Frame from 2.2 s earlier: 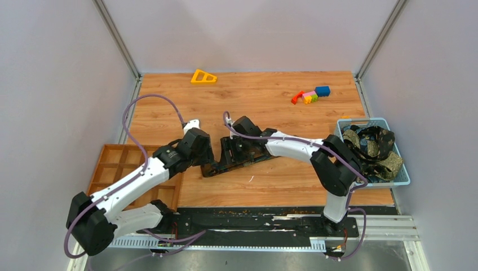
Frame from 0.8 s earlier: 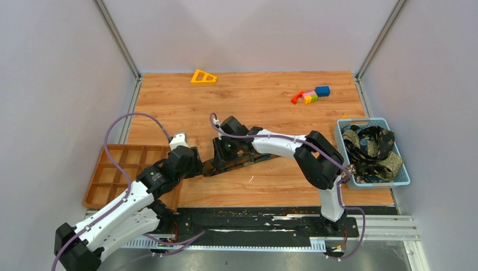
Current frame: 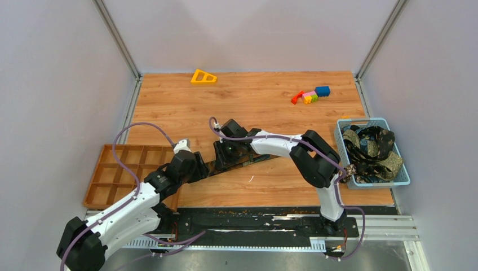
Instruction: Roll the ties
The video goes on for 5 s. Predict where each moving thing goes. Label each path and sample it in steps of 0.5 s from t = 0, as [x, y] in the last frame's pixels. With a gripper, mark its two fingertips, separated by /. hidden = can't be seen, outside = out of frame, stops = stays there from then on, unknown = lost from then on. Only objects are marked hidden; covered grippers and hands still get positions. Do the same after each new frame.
robot's left gripper: [197, 172]/[209, 169] [199, 171]/[209, 168] [198, 171]/[208, 168] [197, 171]/[208, 167] [203, 172]/[210, 167] [209, 169]/[211, 167] [205, 167]/[207, 166] [198, 169]/[201, 168] [195, 168]/[198, 167] [197, 166]/[199, 165] [200, 164]/[203, 164]
robot's right gripper: [217, 168]/[222, 166] [216, 166]/[223, 164] [217, 165]/[221, 164] [219, 164]/[222, 163] [220, 165]/[222, 164] [221, 164]/[223, 163] [222, 164]/[226, 163] [211, 164]/[214, 164] [208, 170]/[210, 169] [208, 168]/[210, 167] [209, 163]/[211, 163]

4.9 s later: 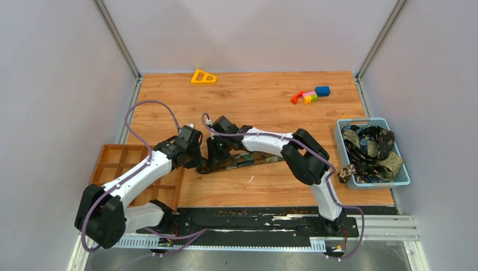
robot's left gripper: [199, 164]/[202, 164] [204, 163]/[207, 162] [210, 163]/[213, 162] [212, 162]/[222, 160] [219, 160]/[229, 159] [217, 157]/[229, 156] [202, 155]/[216, 154] [193, 165]/[206, 163] [197, 165]/[209, 162] [200, 164]/[212, 161] [207, 164]/[215, 162]
robot's right gripper: [209, 164]/[211, 164] [210, 162]/[212, 162] [222, 156]/[224, 156] [232, 156]/[234, 156] [233, 153]/[235, 153] [229, 150]/[232, 150] [219, 152]/[226, 152] [219, 160]/[224, 159] stops

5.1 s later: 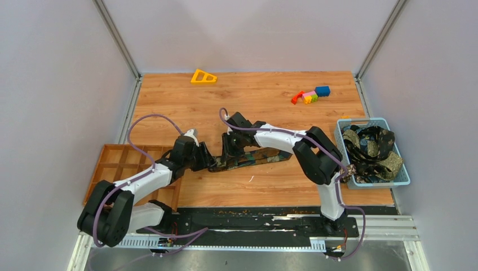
dark patterned tie: [250, 159] [250, 159] [248, 159] [245, 160] [246, 160] [249, 160] [254, 160] [257, 160] stops
robot's left gripper: [208, 164]/[216, 161] [212, 163]/[215, 161] [207, 163]/[210, 162] [204, 164]/[208, 162] [208, 161]/[212, 160] [213, 160]/[218, 159] [219, 159]/[223, 159] [224, 158]/[229, 158] [227, 159]/[235, 159] [237, 158]/[246, 158] [243, 158]/[252, 158]
robot's right gripper: [223, 161]/[226, 161] [222, 160]/[227, 160] [224, 156]/[228, 156] [220, 160]/[222, 160] [220, 163]/[221, 163] [224, 164]/[225, 164] [241, 155]/[242, 155] [249, 162]/[251, 161] [249, 161]/[251, 161] [251, 161]/[252, 161] [256, 151]/[258, 151]

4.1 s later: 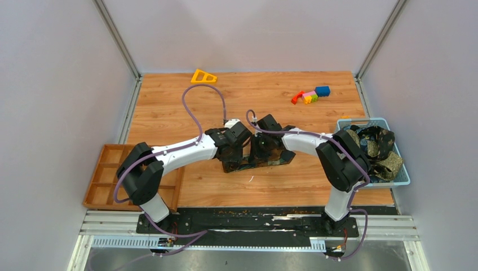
robot's left gripper: [230, 159]/[239, 159] [240, 159]/[249, 158] [243, 158]/[252, 157] [239, 155]/[251, 154] [227, 150]/[240, 149] [205, 160]/[225, 157] [218, 162]/[232, 160] [226, 162]/[239, 160] [234, 164]/[243, 162] [238, 163]/[244, 161] [234, 167]/[240, 165]
robot's right gripper: [250, 161]/[251, 161] [253, 160]/[254, 160] [255, 151]/[258, 151] [251, 153]/[255, 153] [245, 156]/[251, 156] [243, 156]/[249, 156] [246, 159]/[251, 158] [247, 159]/[252, 159] [248, 160]/[252, 159] [249, 158]/[253, 158] [246, 155]/[251, 154]

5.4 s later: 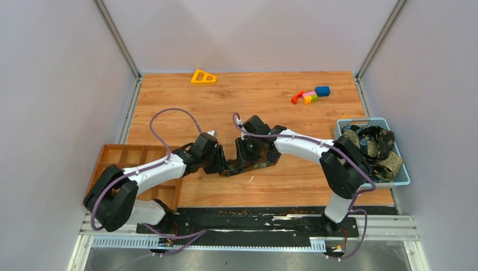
dark patterned tie: [250, 164] [245, 163] [243, 162] [244, 161] [246, 159] [249, 158] [252, 157] [254, 157] stops
robot's left gripper: [222, 170]/[229, 169] [217, 168]/[224, 167] [217, 165]/[225, 163] [220, 161]/[228, 160] [223, 157]/[230, 157] [226, 156]/[235, 157] [229, 156]/[242, 158] [235, 152]/[249, 155] [240, 154]/[254, 156] [250, 154]/[263, 156] [246, 152]/[263, 154]
robot's right gripper: [237, 166]/[241, 165] [232, 164]/[234, 163] [228, 162]/[230, 162] [228, 161]/[230, 161] [236, 156]/[239, 156] [258, 153]/[260, 153] [265, 152]/[267, 152] [265, 156]/[267, 156] [265, 157]/[267, 157] [266, 155]/[268, 156] [263, 150]/[268, 150]

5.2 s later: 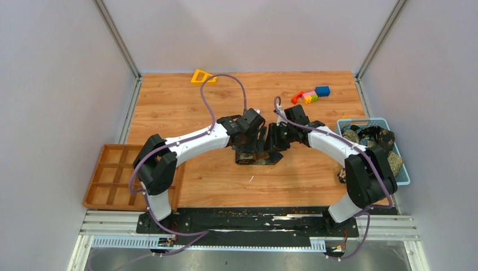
dark patterned tie: [257, 156] [257, 156] [257, 156] [258, 156] [258, 156] [258, 155] [254, 159] [243, 168] [233, 174] [229, 170] [224, 166]
robot's left gripper: [245, 149]/[261, 151] [222, 145]/[240, 146] [225, 151]/[241, 151] [232, 154]/[247, 154] [238, 156]/[250, 155] [243, 155]/[250, 154] [239, 161]/[245, 161] [226, 172]/[233, 173] [218, 171]/[225, 172] [215, 165]/[222, 168] [211, 158]/[219, 161]
robot's right gripper: [262, 150]/[267, 150] [256, 148]/[262, 149] [252, 152]/[256, 152] [253, 153]/[256, 154] [254, 154]/[257, 154] [256, 152]/[259, 152] [267, 147]/[271, 148] [260, 155]/[264, 155] [253, 169]/[257, 169] [251, 171]/[254, 170] [258, 170]/[261, 170]

